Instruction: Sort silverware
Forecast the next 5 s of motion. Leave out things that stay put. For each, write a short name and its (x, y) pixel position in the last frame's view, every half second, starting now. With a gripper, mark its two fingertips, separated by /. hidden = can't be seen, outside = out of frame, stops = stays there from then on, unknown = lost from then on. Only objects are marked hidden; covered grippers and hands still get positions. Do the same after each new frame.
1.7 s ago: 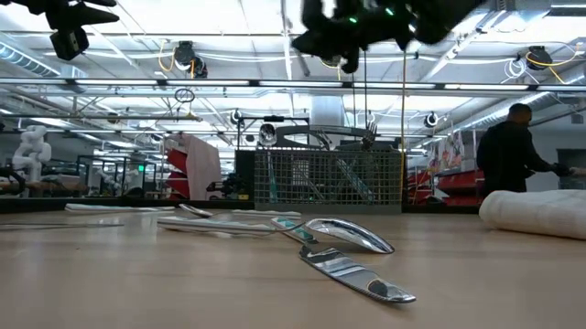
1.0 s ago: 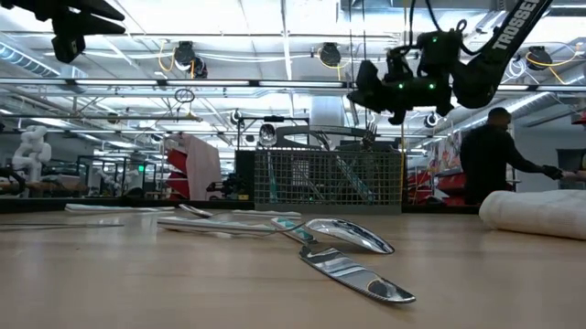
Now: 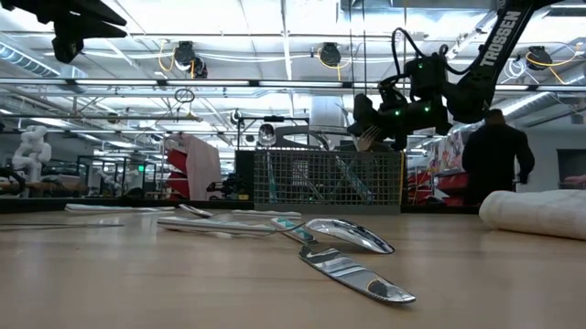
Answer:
serrated knife with patterned handle: (341, 261) (341, 261) (341, 261) (341, 261) (341, 261) (341, 261) (372, 261) (379, 248) (375, 239) stops
white-handled spoon: (278, 232) (278, 232) (278, 232) (278, 232) (278, 232) (278, 232) (305, 232) (360, 233) (397, 233) stops
robot's left gripper: (127, 37)/(127, 26) (127, 37)/(127, 26) (127, 36)/(127, 25) (124, 30)/(123, 18) (114, 47)/(113, 36) (109, 53)/(108, 43) (109, 53)/(108, 43) (110, 54)/(109, 43) (116, 51)/(115, 41) stops
robot's right gripper: (346, 131)/(348, 132) (343, 124)/(349, 129) (347, 32)/(350, 41) (323, 58)/(323, 73) (264, 130)/(268, 140) (292, 186)/(297, 194) (314, 228)/(319, 230) (392, 260)/(392, 260) (354, 148)/(354, 148) (376, 162)/(385, 167) (371, 206)/(389, 207)

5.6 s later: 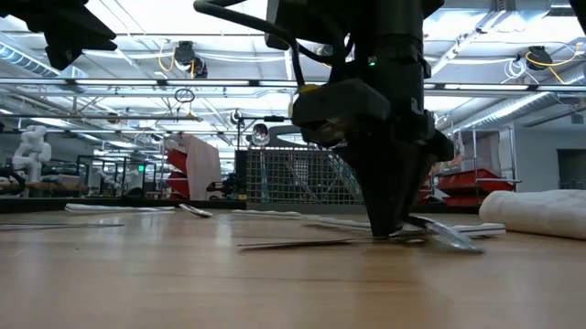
white-handled spoon: (396, 231) (363, 166) (305, 75) (304, 91) (288, 126) (286, 130) (279, 137) (279, 141) (278, 145) stops
robot's left gripper: (117, 49)/(115, 39) (117, 49)/(116, 40) (117, 50)/(116, 41) (119, 54)/(119, 46) (120, 55)/(120, 47) stops
robot's right gripper: (402, 265)/(406, 263) (361, 157)/(361, 157) (326, 72)/(326, 72) (317, 78)/(317, 78) (307, 107)/(307, 107) (298, 113)/(298, 113) (292, 120)/(290, 119) (292, 123)/(283, 118) (294, 96)/(291, 86) (325, 105)/(331, 105) (301, 119)/(305, 115)

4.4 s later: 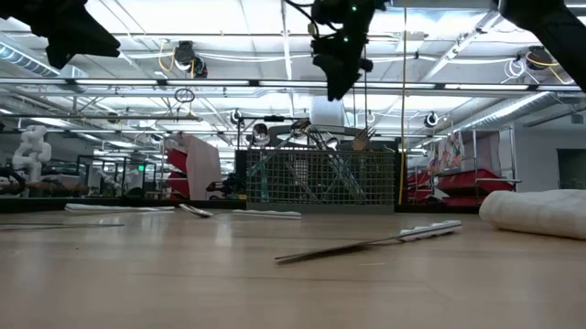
white-handled spoon: (277, 148) (277, 148) (277, 148) (277, 148) (277, 148) (275, 148) (276, 147) (273, 152) (273, 161) stops
robot's left gripper: (120, 56)/(120, 48) (120, 58)/(121, 51) (120, 59)/(122, 53) (120, 60)/(122, 53) (120, 60)/(122, 53) (120, 60)/(122, 53) (120, 59)/(122, 53) (121, 59)/(122, 53) (120, 58)/(121, 50) (152, 99)/(156, 92) (166, 161)/(174, 154)
robot's right gripper: (327, 101)/(334, 100) (303, 121)/(307, 117) (301, 120)/(305, 117) (303, 121)/(305, 118) (301, 126)/(303, 124) (302, 125)/(303, 125) (306, 115)/(306, 115) (292, 103)/(292, 102) (289, 88)/(288, 78) outside outside

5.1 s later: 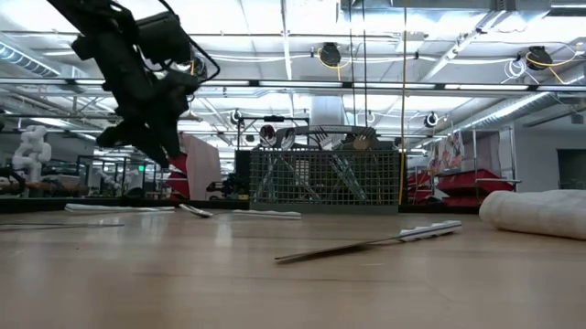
white-handled spoon: (240, 213) (240, 213) (240, 213) (243, 213) (264, 183) (303, 107) (250, 57) (233, 90) (243, 111) (254, 130) (265, 149)
robot's left gripper: (166, 167)/(177, 160) (176, 197)/(195, 183) (176, 216)/(195, 203) (181, 228)/(200, 215) (199, 215)/(200, 215) (256, 110)/(256, 110) (216, 43)/(216, 43) (210, 63)/(210, 63) (230, 81)/(230, 81) (240, 96)/(240, 96) (259, 97)/(257, 100)

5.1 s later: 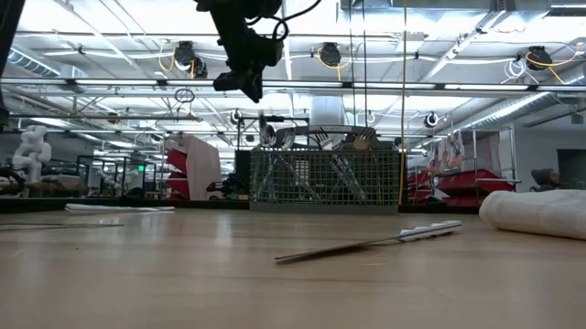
white-handled spoon: (267, 153) (271, 164) stops
white-handled knife: (120, 209) (120, 209) (120, 209) (120, 209) (119, 209) (118, 209) (117, 209) (116, 209) (116, 209) (114, 209) (162, 158)
robot's left gripper: (260, 97)/(257, 100) (218, 80)/(222, 83) (133, 145)/(139, 148) (129, 172)/(138, 174) (133, 185)/(141, 186) (130, 193)/(137, 196) (135, 211)/(143, 213) (148, 197)/(156, 198) (123, 205)/(131, 207) (121, 219)/(122, 219) (162, 188)/(163, 188)

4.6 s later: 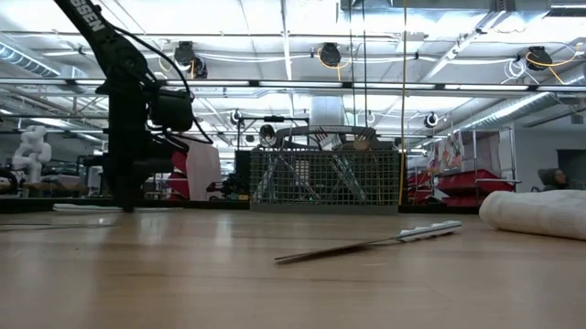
white-handled knife: (114, 208) (173, 145) (233, 81) (273, 59) (283, 83) (285, 110) (288, 128) (290, 147) (291, 161) stops
robot's left gripper: (122, 219)/(123, 219) (178, 174)/(179, 173) (243, 78)/(243, 77) (295, 48)/(296, 47) (281, 79)/(282, 79) (289, 111)/(290, 111) (296, 119)/(302, 118) (300, 119)/(307, 119) (283, 93)/(289, 92) (224, 56)/(226, 48) (183, 40)/(182, 32)
robot's right gripper: outside outside outside outside outside outside outside outside outside outside (432, 87)/(405, 105)

